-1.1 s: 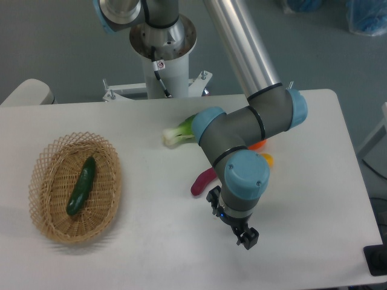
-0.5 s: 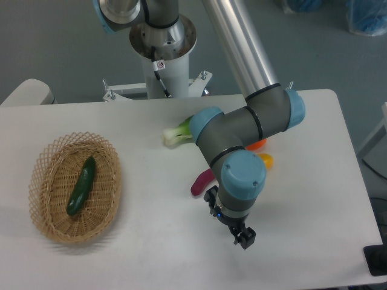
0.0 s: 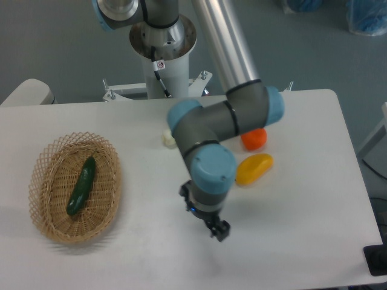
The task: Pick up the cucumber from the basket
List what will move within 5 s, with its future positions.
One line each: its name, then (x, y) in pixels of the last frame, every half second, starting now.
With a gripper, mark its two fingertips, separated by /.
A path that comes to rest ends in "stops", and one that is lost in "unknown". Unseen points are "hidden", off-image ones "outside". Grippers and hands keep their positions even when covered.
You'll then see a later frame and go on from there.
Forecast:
green cucumber: (82, 185) (82, 185) (82, 185) (82, 185) (82, 185) (81, 185) (80, 184) (81, 185) (123, 193) (165, 200) (197, 205)
gripper: (215, 235)/(192, 208) (164, 214)/(140, 189) (121, 201)/(97, 179) (94, 198)/(67, 180) (89, 205)/(60, 191) (86, 204)/(59, 192) (77, 201)/(68, 197) (75, 202)/(68, 199) (89, 216)/(82, 213) (145, 218)/(138, 213) (198, 222)/(193, 217)

